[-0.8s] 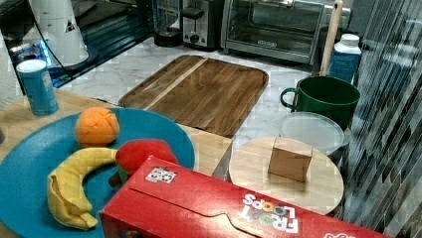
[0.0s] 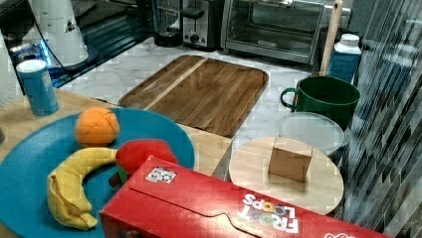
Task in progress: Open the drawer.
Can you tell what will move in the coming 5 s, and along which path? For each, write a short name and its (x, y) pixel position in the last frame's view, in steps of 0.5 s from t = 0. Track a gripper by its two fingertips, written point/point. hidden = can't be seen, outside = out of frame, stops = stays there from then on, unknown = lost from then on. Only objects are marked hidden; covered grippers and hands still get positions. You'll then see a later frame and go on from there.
black robot gripper: outside (158, 30)/(187, 24) (154, 48)/(183, 39) (149, 70)/(178, 59) (151, 94)/(178, 81) (160, 116)/(184, 101) (162, 122)/(186, 108) (165, 127)/(188, 115) (166, 130)/(190, 119) (165, 128)/(192, 117) (165, 126)/(194, 116)

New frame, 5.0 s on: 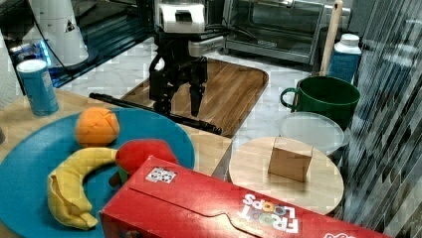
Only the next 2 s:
wooden drawer with black handle: (113, 154) (142, 126) (153, 116) (161, 110) (165, 107)
black robot gripper: (165, 126)/(194, 116) (187, 103)/(213, 98) (196, 95)/(220, 91) (202, 90)/(225, 87) (206, 87)/(228, 85)

